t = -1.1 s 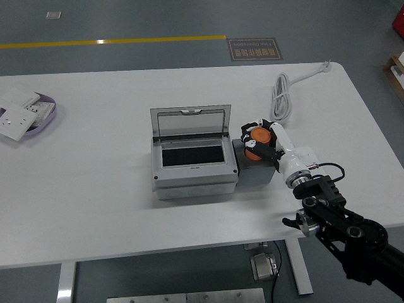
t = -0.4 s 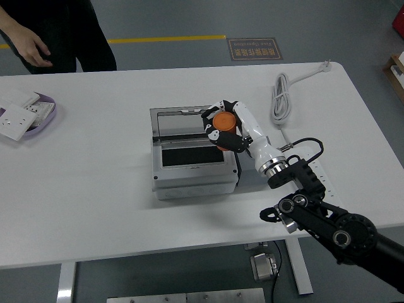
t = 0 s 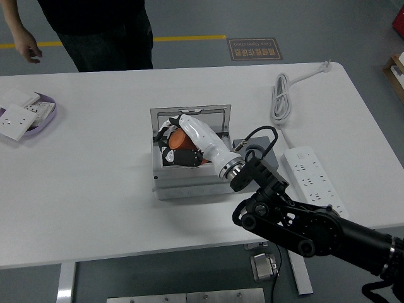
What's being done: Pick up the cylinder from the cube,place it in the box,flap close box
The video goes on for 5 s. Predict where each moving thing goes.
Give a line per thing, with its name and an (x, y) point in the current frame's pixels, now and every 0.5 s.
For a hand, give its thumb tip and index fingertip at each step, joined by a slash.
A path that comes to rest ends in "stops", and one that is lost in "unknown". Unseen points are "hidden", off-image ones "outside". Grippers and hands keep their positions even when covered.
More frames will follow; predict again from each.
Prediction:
orange cylinder: (188, 146) (177, 151) (187, 155) stops
transparent box lid: (191, 122) (191, 122) (191, 122) (191, 122) (191, 122) (191, 122) (190, 129) (193, 151) stops
white and black robot hand: (165, 155)/(155, 139) (160, 164)/(151, 150) (172, 165)/(164, 150) (168, 147)/(164, 131) (160, 121)/(165, 101) (172, 115)/(178, 100) (177, 133)/(182, 116) (182, 161)/(186, 142) (230, 110)/(234, 99) (286, 68)/(288, 56) (312, 51)/(318, 43)
human hand on the left: (41, 56)/(39, 62) (131, 59)/(132, 65) (160, 107)/(143, 136) (164, 109)/(150, 140) (165, 109)/(151, 140) (163, 109)/(151, 141) (165, 114)/(150, 140) (151, 105)/(142, 128) (4, 34)/(1, 37) outside outside
human hand on the right: outside (206, 65)/(209, 76) (212, 105)/(232, 131) (215, 105)/(231, 132) (218, 105)/(231, 133) (215, 105)/(230, 133) (218, 104)/(232, 133) (218, 106)/(233, 122) (68, 54)/(73, 67) outside outside

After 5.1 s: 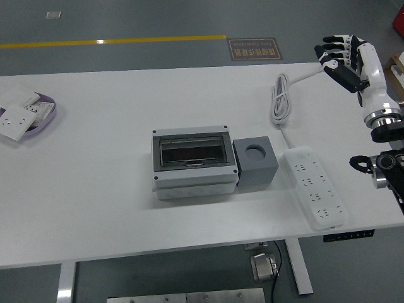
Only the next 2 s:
white and black robot hand: (317, 48)/(324, 40) (331, 52)/(328, 42) (292, 65)/(280, 44) (255, 77)/(256, 62) (246, 79)/(251, 68)

